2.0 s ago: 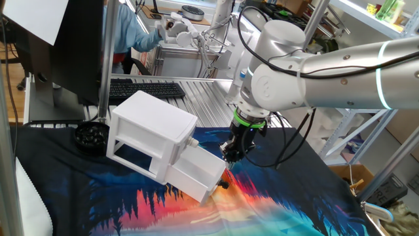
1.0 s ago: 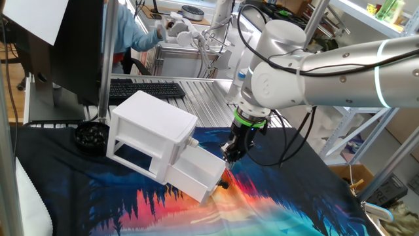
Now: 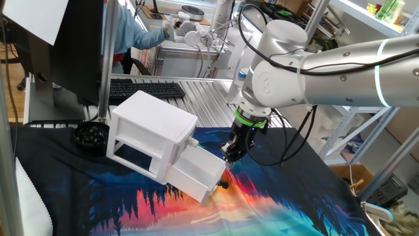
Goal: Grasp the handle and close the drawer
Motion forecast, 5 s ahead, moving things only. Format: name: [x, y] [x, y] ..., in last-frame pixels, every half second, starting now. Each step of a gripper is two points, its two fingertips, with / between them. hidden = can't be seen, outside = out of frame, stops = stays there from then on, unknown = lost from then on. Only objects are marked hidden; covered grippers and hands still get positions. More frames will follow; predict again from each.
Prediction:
gripper: [227, 168]/[227, 168] [227, 169]/[227, 169] [228, 168]/[228, 168] [227, 168]/[227, 168] [228, 169]/[228, 169] [227, 168]/[227, 168] [227, 168]/[227, 168] [227, 169]/[227, 169] [226, 169]/[226, 169] [223, 172]/[223, 172] [221, 175]/[221, 175]

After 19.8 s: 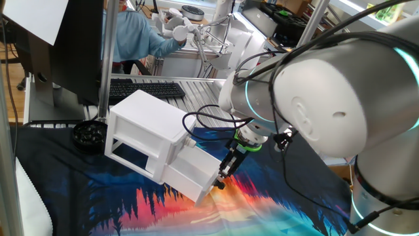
white drawer with black knob: [189, 174] [189, 174] [186, 173] [185, 172] [184, 172] [184, 172] [183, 172] [181, 171] stops
gripper: [220, 178]/[220, 178] [219, 178]/[219, 178] [217, 178]/[217, 178] [215, 177]/[215, 177] [214, 177]/[214, 177] [214, 177]/[214, 177] [213, 177]/[213, 177] [212, 177]/[212, 177] [210, 176]/[210, 176] stops

